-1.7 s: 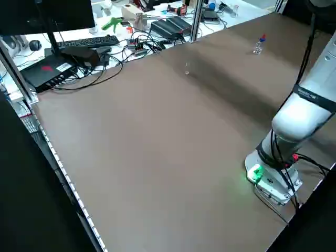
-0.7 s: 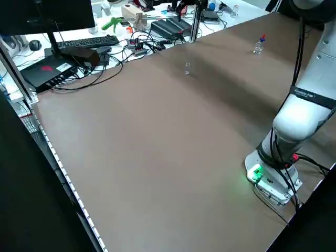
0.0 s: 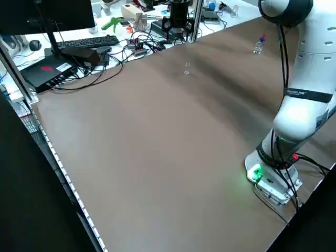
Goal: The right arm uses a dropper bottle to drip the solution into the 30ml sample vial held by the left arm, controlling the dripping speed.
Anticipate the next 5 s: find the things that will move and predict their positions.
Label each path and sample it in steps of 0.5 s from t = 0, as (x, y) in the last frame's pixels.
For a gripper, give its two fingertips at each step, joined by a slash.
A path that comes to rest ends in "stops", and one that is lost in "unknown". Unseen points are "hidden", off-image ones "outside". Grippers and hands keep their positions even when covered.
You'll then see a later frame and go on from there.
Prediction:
left gripper: (167, 41)/(187, 40) (170, 50)/(188, 49) (173, 59)/(189, 57) (176, 63)/(190, 61) (178, 68)/(191, 65) (179, 68)/(191, 65) (180, 68)/(192, 65) (181, 68)/(191, 65) (182, 68)/(191, 66) stops
right gripper: outside outside outside outside (268, 22)/(274, 23) (267, 23)/(273, 24) (267, 24)/(273, 25) (266, 27)/(272, 28) (265, 29)/(271, 30) (263, 31)/(269, 32) (262, 34)/(268, 35)

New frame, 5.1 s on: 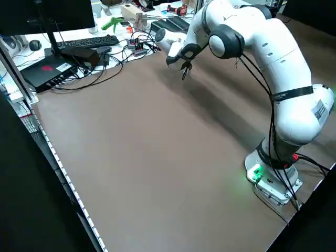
small clear glass vial: (187, 68) (187, 68) (187, 68) (189, 66) (199, 57) (214, 51) (227, 48) (237, 47) (242, 46) (244, 45) (245, 43)
left gripper: (184, 69)/(190, 67) (184, 69)/(190, 68) (184, 69)/(190, 68) (186, 67)/(192, 66) (197, 57)/(203, 56) (212, 50)/(217, 50) (225, 47)/(230, 48) (234, 46)/(239, 47) (239, 45)/(245, 46) (241, 44)/(247, 45) (242, 43)/(248, 44)
right gripper: (262, 34)/(268, 35) (262, 35)/(266, 36) (265, 30)/(268, 31) (267, 24)/(270, 25) (267, 18)/(270, 19) (265, 15)/(268, 16) (262, 14)/(265, 15) (258, 14)/(261, 15) (255, 15)/(258, 16) (253, 17)/(257, 18) (252, 18)/(255, 19)

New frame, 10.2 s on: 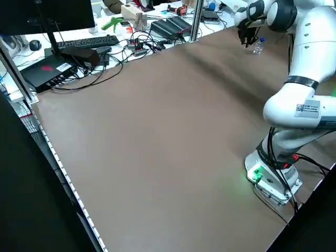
small clear glass vial: (245, 43) (244, 43) (242, 43) (239, 43) (227, 43) (216, 49) (206, 55) (196, 61) (187, 66) (183, 69) (182, 69)
left gripper: (243, 43)/(248, 44) (241, 42)/(247, 43) (240, 42)/(245, 43) (236, 42)/(242, 43) (225, 43)/(230, 44) (214, 48)/(220, 49) (203, 54)/(209, 54) (194, 60)/(200, 60) (184, 67)/(190, 66) (179, 69)/(186, 68) (177, 69)/(187, 68)
right gripper: (251, 19)/(254, 20) (252, 18)/(255, 19) (253, 16)/(256, 17) (255, 15)/(258, 16) (258, 14)/(261, 15) (261, 14)/(265, 15) (264, 14)/(268, 15) (266, 15)/(269, 16) (267, 17)/(271, 18) (267, 19)/(271, 20) (267, 20)/(270, 22)

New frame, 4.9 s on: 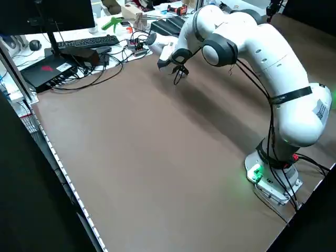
dropper with red bulb: (266, 26) (266, 26) hidden hidden (267, 28) (267, 28) (266, 29) (266, 29) (265, 31) (264, 33) (262, 38)
left gripper: (178, 69)/(186, 68) (174, 68)/(188, 66) (167, 55)/(183, 53) (177, 39)/(195, 38) (190, 23)/(209, 23) outside outside outside outside outside outside
right gripper: (267, 20)/(270, 22) (267, 20)/(270, 22) (268, 20)/(271, 22) (268, 21)/(272, 22) (268, 21)/(272, 22) (268, 21)/(272, 22) (268, 21)/(271, 22) (267, 22)/(271, 23) (266, 23)/(270, 24) (265, 25)/(269, 26) (264, 28)/(268, 29)

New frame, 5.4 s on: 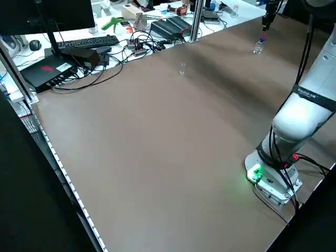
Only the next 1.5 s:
right gripper: (263, 30)/(268, 30) (263, 24)/(269, 23) outside outside

